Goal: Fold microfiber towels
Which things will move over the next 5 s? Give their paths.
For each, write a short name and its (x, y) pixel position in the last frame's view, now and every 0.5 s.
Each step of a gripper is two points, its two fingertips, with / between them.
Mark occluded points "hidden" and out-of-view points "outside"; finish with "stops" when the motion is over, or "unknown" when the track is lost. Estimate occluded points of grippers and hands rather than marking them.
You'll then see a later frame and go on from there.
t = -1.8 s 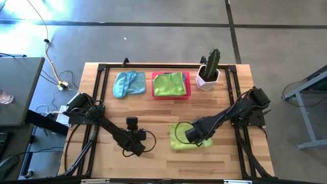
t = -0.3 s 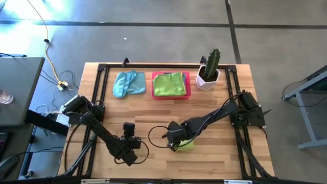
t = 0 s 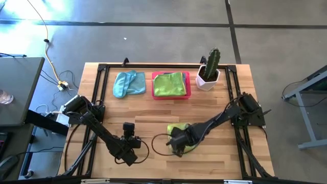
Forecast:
light green microfiber towel: (180, 136) (180, 136) (180, 136) (180, 136) (180, 136) (180, 137) (182, 136) (175, 128) (167, 104) (157, 88) (155, 84)
robot's left gripper: (134, 133)/(133, 137) (134, 132)/(134, 137) (152, 147)/(151, 152) (153, 151)/(152, 156) (156, 144)/(155, 148) (155, 144)/(154, 149) (148, 143)/(147, 147) (140, 139)/(140, 144) (135, 129)/(135, 135) (133, 125)/(133, 130) (133, 124)/(133, 129)
robot's right gripper: (177, 144)/(180, 139) (180, 148)/(182, 143) (183, 155)/(184, 149) (175, 153)/(175, 148) (173, 152)/(173, 146) (172, 150)/(173, 146) (173, 147)/(173, 146) (167, 131)/(167, 131) (162, 104)/(162, 104) (154, 80)/(154, 80) (148, 74)/(148, 74)

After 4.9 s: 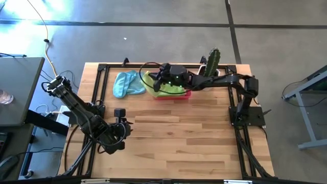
light green microfiber towel: (155, 84) (157, 84) (158, 83) (162, 81) (166, 82) stops
blue microfiber towel: (129, 84) (129, 84) (129, 84) (129, 84) (129, 84) (129, 84) (129, 84) (129, 84) (131, 88) (135, 99) (139, 108)
robot's left gripper: (133, 124)/(133, 129) (132, 123)/(132, 128) (131, 123)/(131, 128) (131, 122)/(131, 127) (131, 122)/(131, 127) (133, 115)/(133, 120) (131, 96)/(131, 100) (142, 85)/(143, 89) (135, 87)/(137, 90) (133, 103)/(135, 106) (144, 127)/(145, 131)
robot's right gripper: (149, 75)/(149, 75) (144, 72)/(144, 72) (153, 75)/(153, 75) (165, 72)/(165, 72) (174, 74)/(174, 74) (173, 76)/(177, 71) (169, 103)/(172, 96) (169, 130)/(171, 122) (170, 134)/(173, 126) (172, 141)/(174, 133) (173, 142)/(173, 133)

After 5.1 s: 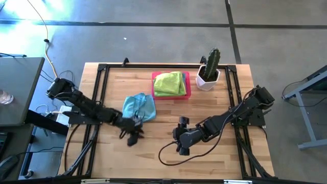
blue microfiber towel: (138, 108) (138, 108) (138, 108) (147, 124) (154, 136) (156, 141) stops
robot's left gripper: (144, 132)/(144, 136) (145, 116)/(146, 121) (128, 108)/(129, 111) (138, 122)/(139, 126) (147, 141)/(147, 144) (148, 143)/(146, 148) (149, 132)/(148, 136) (146, 131)/(145, 135) (146, 133)/(145, 137) (148, 138)/(147, 140) (145, 139)/(145, 140)
robot's right gripper: (173, 142)/(173, 133) (172, 142)/(173, 133) (172, 142)/(173, 133) (169, 143)/(169, 134) (163, 140)/(164, 131) (162, 143)/(163, 134) (161, 146)/(163, 138) stops

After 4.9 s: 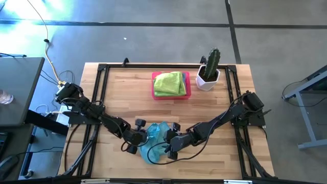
blue microfiber towel: (155, 142) (155, 142) (155, 142) (155, 142) (155, 142) (155, 142) (154, 144) (148, 140) (145, 133) (143, 135) (144, 140)
robot's left gripper: (145, 139)/(145, 139) (144, 140)/(142, 143) (142, 139)/(140, 143) (138, 136)/(137, 140) (143, 137)/(142, 141) (144, 143)/(144, 143) (140, 153)/(140, 153) (142, 137)/(142, 137) (141, 123)/(141, 123) (131, 128)/(131, 128) (140, 140)/(140, 141)
robot's right gripper: (162, 146)/(164, 138) (162, 146)/(164, 138) (162, 146)/(164, 138) (162, 145)/(163, 137) (162, 145)/(163, 137) (163, 146)/(163, 137) (161, 148)/(159, 139) (162, 156)/(160, 148) (159, 144)/(159, 136) (156, 141)/(158, 132) (146, 147)/(146, 137)

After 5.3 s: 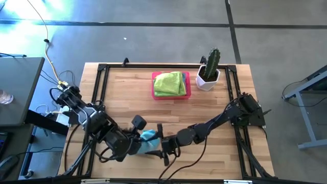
blue microfiber towel: (146, 142) (147, 139) (149, 135) (151, 132) (151, 131) (151, 132) (157, 130) (162, 128) (165, 125) (167, 122) (169, 119)
robot's left gripper: (143, 142)/(143, 142) (146, 129)/(146, 129) (148, 123)/(148, 123) (148, 116)/(148, 116) (147, 113)/(147, 113) (144, 113)/(144, 113) (139, 126)/(139, 126) (142, 118)/(142, 118) (150, 106)/(150, 106) (153, 95)/(153, 95) (146, 117)/(146, 117)
robot's right gripper: (145, 153)/(144, 143) (152, 164)/(148, 154) (151, 156)/(149, 147) (152, 153)/(151, 144) (153, 152)/(153, 149) (158, 155)/(158, 154) (166, 150)/(166, 150) (186, 142)/(186, 142) (197, 128)/(197, 128) (197, 118)/(197, 118) (200, 131)/(200, 131)

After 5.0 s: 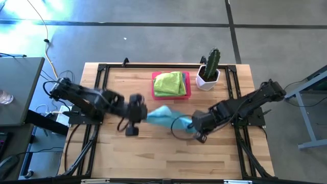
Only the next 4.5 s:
blue microfiber towel: (169, 119) (172, 132) (171, 122) (169, 102) (171, 117) (173, 131) (175, 136) (171, 145) (169, 152) (172, 147)
robot's left gripper: (146, 117)/(146, 117) (148, 134)/(148, 134) (151, 119)/(151, 119) (150, 85)/(150, 85) (141, 120)/(141, 120) (144, 139)/(144, 139) (147, 139)/(147, 139) (150, 151)/(150, 151) (157, 143)/(157, 143) (154, 133)/(154, 133)
robot's right gripper: (200, 131)/(200, 131) (201, 139)/(201, 139) (196, 120)/(196, 120) (197, 96)/(197, 96) (193, 127)/(193, 127) (194, 152)/(194, 152) (192, 155)/(192, 155) (177, 160)/(177, 160) (177, 153)/(177, 153) (183, 143)/(183, 143)

